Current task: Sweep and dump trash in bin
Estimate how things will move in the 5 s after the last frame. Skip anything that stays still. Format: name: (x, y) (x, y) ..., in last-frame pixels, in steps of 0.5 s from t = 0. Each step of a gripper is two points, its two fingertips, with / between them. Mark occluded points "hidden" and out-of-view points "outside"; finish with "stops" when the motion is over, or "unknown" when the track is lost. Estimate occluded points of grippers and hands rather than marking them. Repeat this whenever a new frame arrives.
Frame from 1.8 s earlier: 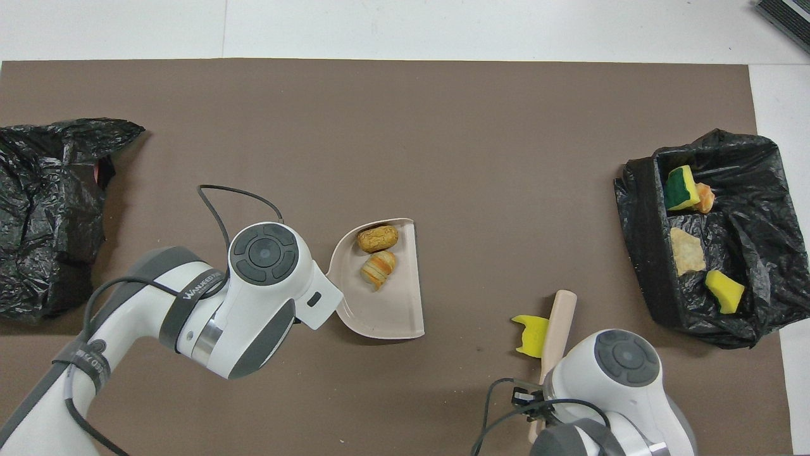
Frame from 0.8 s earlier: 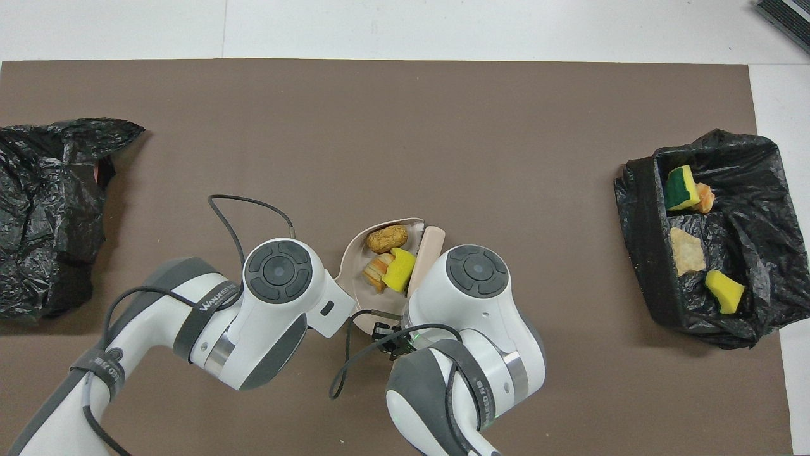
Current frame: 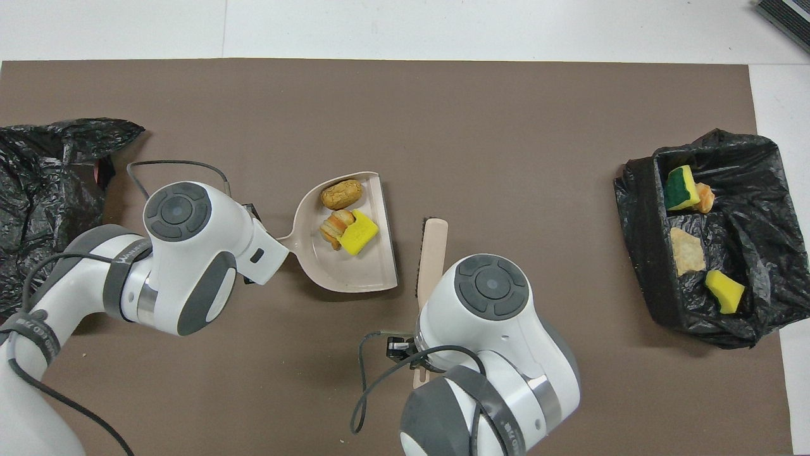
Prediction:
beige dustpan: (330, 236) (281, 205) (180, 190) (69, 198) (0, 221) (0, 222) hidden hidden hidden (0, 200) (89, 205)
beige brush: (428, 301) (409, 331) (402, 356) (398, 370) stops
yellow sponge piece: (358, 233) (311, 204) (213, 191) (98, 202) (11, 229) (0, 234) (5, 236) (2, 236) (0, 237) hidden hidden
brown nugget: (342, 194) (295, 163) (196, 146) (88, 153) (11, 177) (0, 181) (14, 172) (23, 166) (39, 162) hidden hidden
small striped croissant: (337, 228) (290, 199) (191, 184) (78, 190) (3, 208) hidden (1, 204) (1, 199) (0, 195) hidden hidden
robot's left gripper: (264, 255)/(262, 240) (208, 226)/(207, 210) (116, 201)/(113, 184) outside outside outside outside outside outside outside outside
robot's right gripper: (429, 365)/(415, 364) (419, 395)/(404, 395) (400, 420)/(386, 421) (409, 425)/(395, 425) (411, 425)/(397, 425) (428, 403)/(379, 401) (480, 314)/(428, 304) (557, 213)/(505, 216) (641, 183)/(580, 199) (689, 207)/(618, 205) (694, 218)/(622, 213)

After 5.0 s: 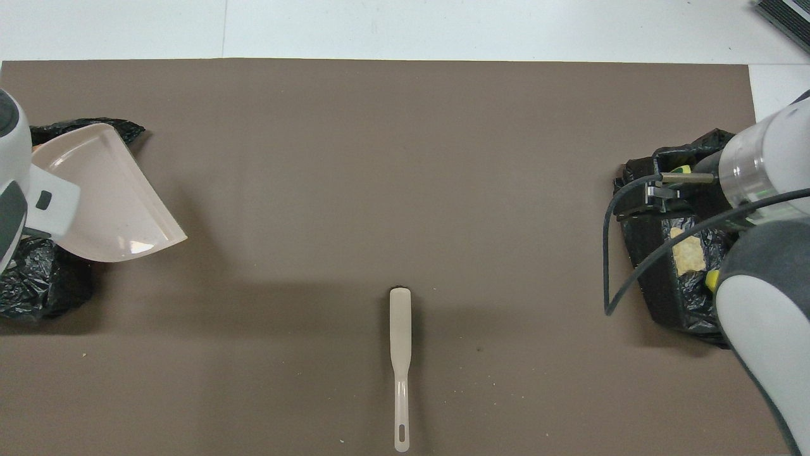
beige dustpan: (89, 205) (179, 211) (290, 229) (350, 214) (399, 216) (401, 224) stops
robot's left gripper: outside (116, 278)/(98, 266) (265, 311)/(244, 305) (352, 283)/(333, 281) (407, 272)/(390, 272) (409, 280)/(393, 280) (402, 266)/(361, 268) (336, 216)/(287, 228) (248, 179)/(200, 194) (178, 183)/(121, 185) (168, 188)/(111, 186)
robot's right gripper: (694, 218)/(622, 213) (695, 230)/(623, 225) (699, 223)/(627, 221) (713, 222)/(642, 218) stops

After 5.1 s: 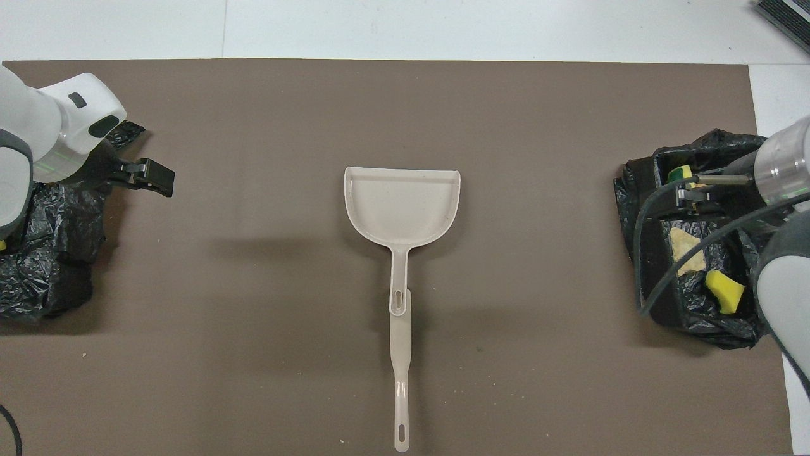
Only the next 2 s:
robot's left gripper: (167, 188)/(110, 186) (155, 185)/(93, 182) (127, 201)/(56, 194) (108, 222)/(37, 216) (115, 224)/(46, 217)

